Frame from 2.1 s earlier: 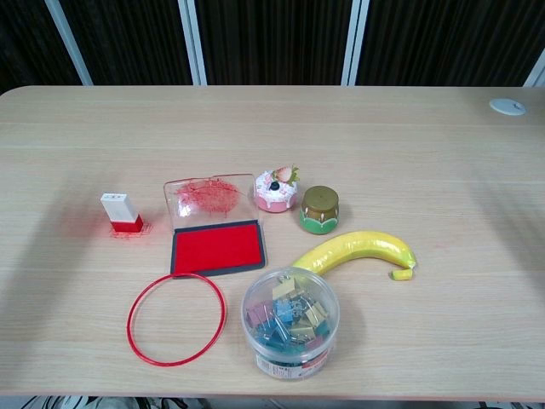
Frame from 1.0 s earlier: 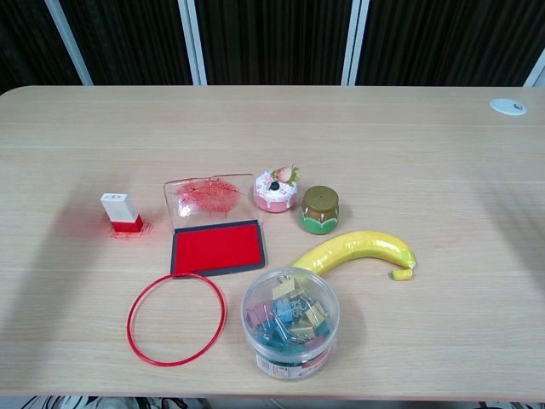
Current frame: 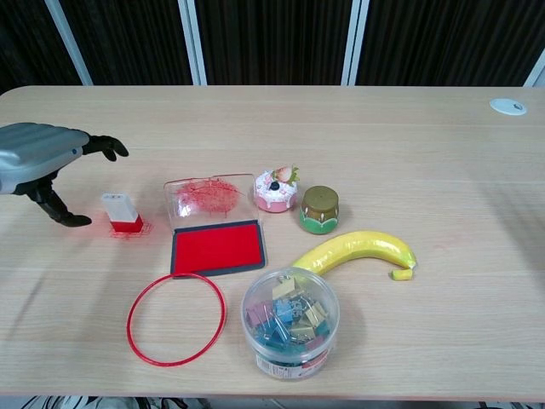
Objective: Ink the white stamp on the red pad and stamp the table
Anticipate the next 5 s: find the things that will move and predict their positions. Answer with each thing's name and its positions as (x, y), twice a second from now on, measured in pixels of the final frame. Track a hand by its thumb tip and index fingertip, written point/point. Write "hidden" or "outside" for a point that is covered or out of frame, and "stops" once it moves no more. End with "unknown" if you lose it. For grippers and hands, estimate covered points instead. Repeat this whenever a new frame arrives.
white stamp with red base: (122, 212) (122, 212) (122, 212) (119, 214) (122, 208) (149, 207) (183, 215) (199, 224) (206, 232) (208, 232) (212, 233)
robot hand: (89, 221)/(127, 154) (117, 229)/(144, 187) (123, 229)/(141, 203) (121, 225)/(132, 209) (124, 214)/(133, 202) (152, 212)/(160, 200) (186, 220)/(194, 208) (203, 229)/(211, 218) (211, 237)/(220, 226) (214, 238)/(222, 227) (217, 239)/(226, 227)

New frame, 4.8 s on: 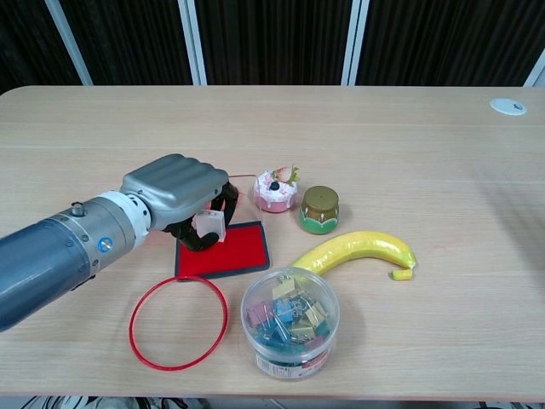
white stamp with red base: (211, 232) (213, 235) (214, 237) (212, 227) (193, 195) (116, 160) (105, 187) (115, 208) (120, 213) stops
robot hand: (216, 237)/(225, 226) (218, 240)/(227, 229) (220, 243)/(228, 231) (218, 232)/(225, 221) (199, 202)/(208, 190) (122, 167)/(130, 155) (111, 193)/(118, 182) (120, 213)/(128, 203) (125, 219)/(133, 209) (126, 222)/(134, 212) (122, 224)/(133, 213)

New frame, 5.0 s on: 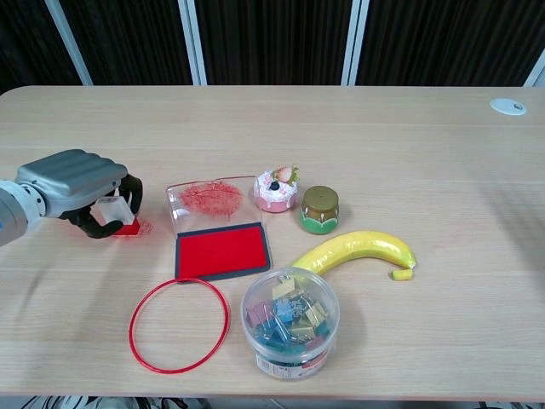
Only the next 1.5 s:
robot hand: (122, 224)/(133, 213) (113, 227)/(144, 186) (21, 199)/(59, 111) outside

